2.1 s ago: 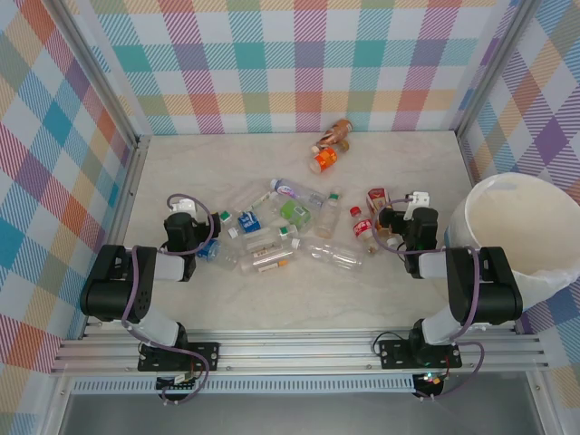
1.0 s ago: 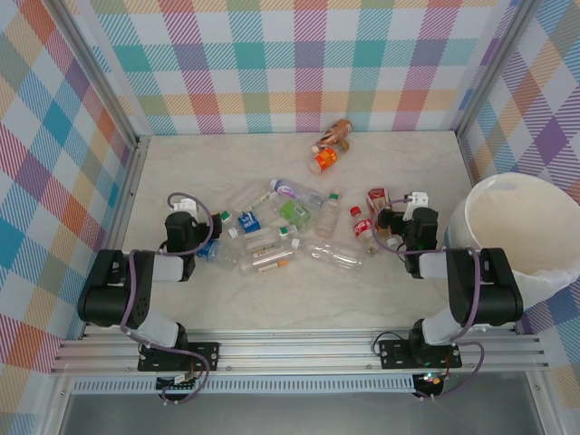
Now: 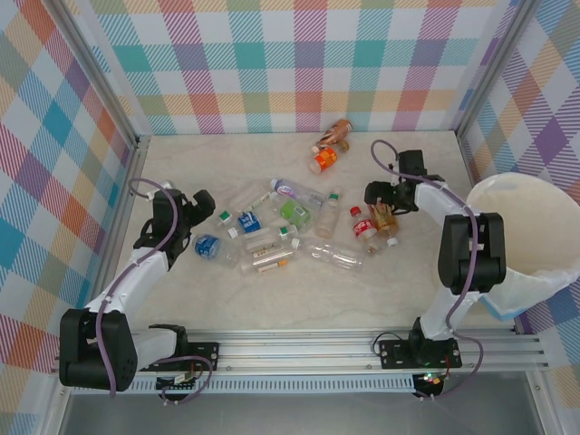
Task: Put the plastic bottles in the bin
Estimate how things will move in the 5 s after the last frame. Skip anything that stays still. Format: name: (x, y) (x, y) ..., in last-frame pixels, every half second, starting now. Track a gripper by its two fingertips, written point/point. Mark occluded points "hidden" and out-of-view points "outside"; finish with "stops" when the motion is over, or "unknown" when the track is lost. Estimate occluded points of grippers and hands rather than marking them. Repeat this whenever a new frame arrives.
amber tea bottle with red label: (383, 216) (383, 216) (390, 201) (424, 169) hidden hidden hidden (472, 243) hidden hidden hidden
water bottle with blue label: (216, 250) (216, 250) (216, 250) (216, 250) (216, 250) (216, 250) (216, 250) (215, 250) (212, 250) (208, 249) (226, 208)
cola bottle with red cap: (365, 231) (365, 231) (364, 232) (370, 230) (377, 226) stops
bin with white liner: (513, 243) (513, 243) (513, 243) (513, 243) (513, 243) (513, 243) (512, 243) (506, 240) stops
left gripper: (167, 194)/(207, 195) (166, 198)/(203, 200) (172, 199)/(208, 204) (181, 199)/(217, 205) (189, 225)/(220, 207) (191, 255)/(217, 219) (194, 268)/(216, 233) (197, 271)/(217, 237) (198, 267)/(215, 237) (199, 260)/(212, 237) (211, 205)/(233, 198)
right gripper: (368, 196)/(405, 194) (366, 200)/(401, 199) (376, 183)/(404, 182) (410, 153)/(440, 153) (475, 157)/(505, 161) (493, 187)/(521, 194) (478, 207)/(506, 215) (459, 196)/(502, 192) (421, 187)/(466, 173) (374, 190)/(407, 174) (341, 195)/(371, 179)

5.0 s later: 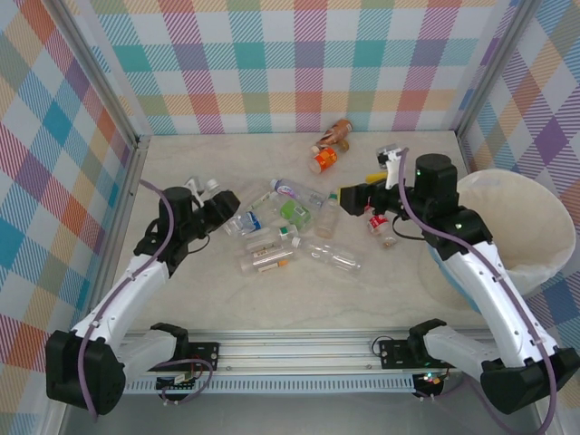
water bottle with blue label: (226, 208) (274, 178) (291, 172) (300, 172) (342, 171) (410, 170) (478, 170) (525, 187) hidden hidden hidden
left gripper: (211, 205)/(233, 198) (266, 179)/(285, 174) (286, 174)/(303, 172) (276, 172)/(302, 172) (257, 173)/(290, 174) (235, 177)/(270, 178) (213, 181)/(250, 182) (200, 183)/(237, 183) (188, 186)/(225, 185) (186, 188)/(223, 187) (185, 190)/(221, 190)
right gripper: (341, 195)/(371, 179) (298, 214)/(322, 191) (282, 206)/(304, 182) (289, 201)/(306, 183) (327, 198)/(349, 185) (387, 195)/(416, 189) (447, 191)/(483, 193) (484, 206)/(521, 215) (469, 226)/(514, 234) (451, 220)/(507, 228) (408, 200)/(459, 198)

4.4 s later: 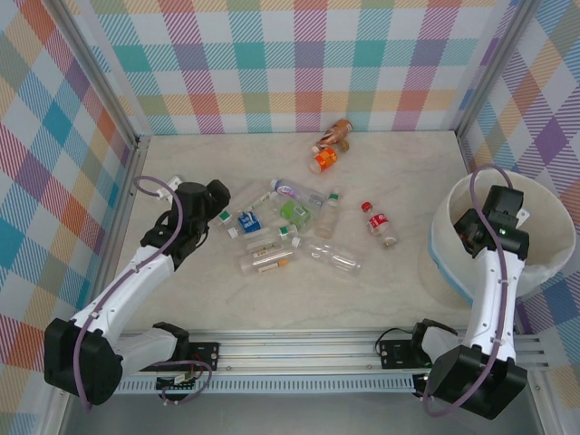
cola bottle with red cap: (380, 225) (380, 225) (380, 225) (380, 225) (380, 225) (380, 225) (379, 225) (380, 220) (382, 209) (395, 188) (422, 169)
left gripper: (186, 188)/(223, 187) (185, 189)/(222, 189) (184, 191)/(220, 192) (183, 193)/(219, 194) (183, 194)/(219, 195) (183, 195)/(219, 196) (184, 196)/(221, 197) (191, 202)/(228, 199) (199, 214)/(234, 201) (203, 221)/(236, 198) (210, 226)/(240, 198)
right gripper: (459, 224)/(517, 234) (417, 204)/(469, 204) (374, 183)/(421, 174) (351, 182)/(394, 167) (355, 207)/(398, 196) (358, 223)/(400, 213) (359, 226)/(395, 216) (365, 221)/(393, 215) (366, 208)/(394, 203) (379, 190)/(408, 187) (417, 177)/(448, 178)

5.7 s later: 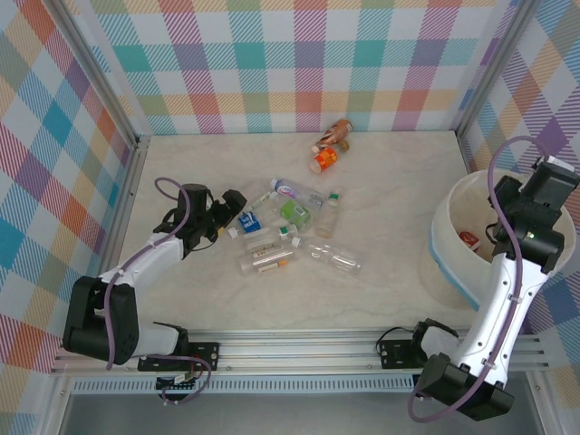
square clear bottle with green cap: (246, 201) (246, 201) (246, 201) (246, 201) (246, 201) (246, 201) (246, 201) (244, 198) (238, 185) (260, 174) (303, 170)
left gripper: (219, 231)/(243, 198) (223, 229)/(245, 196) (224, 226)/(247, 194) (221, 230)/(245, 198) (212, 221)/(240, 205) (213, 197)/(240, 216) (214, 198)/(236, 224) (215, 205)/(230, 226) (214, 202)/(227, 216) (238, 199)/(251, 209) (281, 199)/(293, 209)
right gripper: (503, 188)/(535, 199) (513, 208)/(543, 223) (514, 223)/(553, 246) (487, 211)/(541, 227) (456, 187)/(514, 173) (425, 176)/(483, 160) (402, 173)/(458, 155) (393, 174)/(447, 155) (384, 175)/(435, 154) (352, 175)/(396, 154) (307, 175)/(339, 155)

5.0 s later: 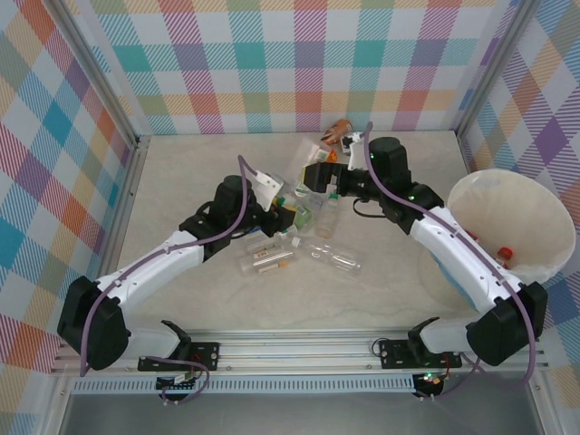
square clear bottle with green cap: (303, 170) (322, 176) (325, 176) (339, 177) (391, 179) hidden hidden hidden hidden (475, 243) (475, 243)
left gripper: (281, 199)/(293, 209) (295, 201)/(306, 212) (289, 193)/(312, 218) (274, 190)/(306, 223) (248, 193)/(289, 214) (236, 194)/(282, 209) (236, 193)/(283, 208) (235, 193)/(280, 208) (222, 192)/(266, 203) (210, 192)/(254, 199) (203, 193)/(246, 199)
right gripper: (307, 175)/(339, 155) (304, 164)/(334, 160) (312, 164)/(337, 164) (327, 165)/(351, 165) (375, 166)/(402, 169) (425, 171)/(455, 176) (468, 182)/(499, 188) (458, 217)/(491, 217) (457, 212)/(505, 208) (446, 213)/(502, 203) (392, 236)/(435, 217)

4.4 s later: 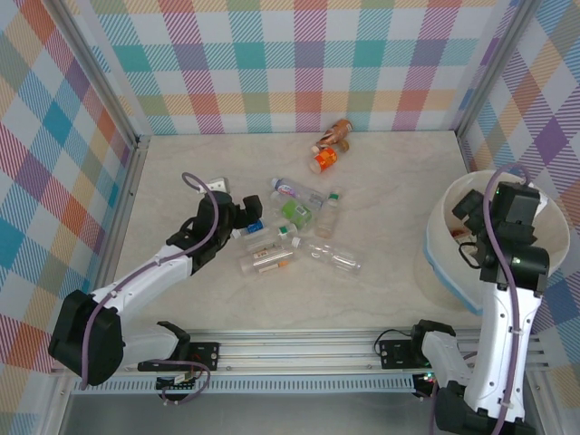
unlabelled clear bottle with white cap: (328, 255) (328, 255) (328, 255) (328, 256) (327, 256) (331, 246) (354, 214) (387, 173) (448, 160) (524, 173) (524, 211)
left gripper: (211, 191)/(256, 199) (204, 193)/(248, 199) (197, 195)/(240, 199) (193, 196)/(236, 200) (192, 197)/(236, 201) (192, 198)/(235, 201) (193, 198)/(236, 201) (195, 198)/(237, 200) (196, 198)/(238, 201) (198, 199)/(239, 202) (208, 213)/(245, 203)
right gripper: (457, 208)/(516, 200) (403, 231)/(448, 214) (349, 254)/(380, 227) (319, 271)/(338, 240) (322, 272)/(335, 247) (326, 260)/(339, 238) (345, 227)/(365, 211) (373, 184)/(401, 178) (425, 167)/(457, 170) (488, 185)/(524, 196) (504, 222)/(536, 237)

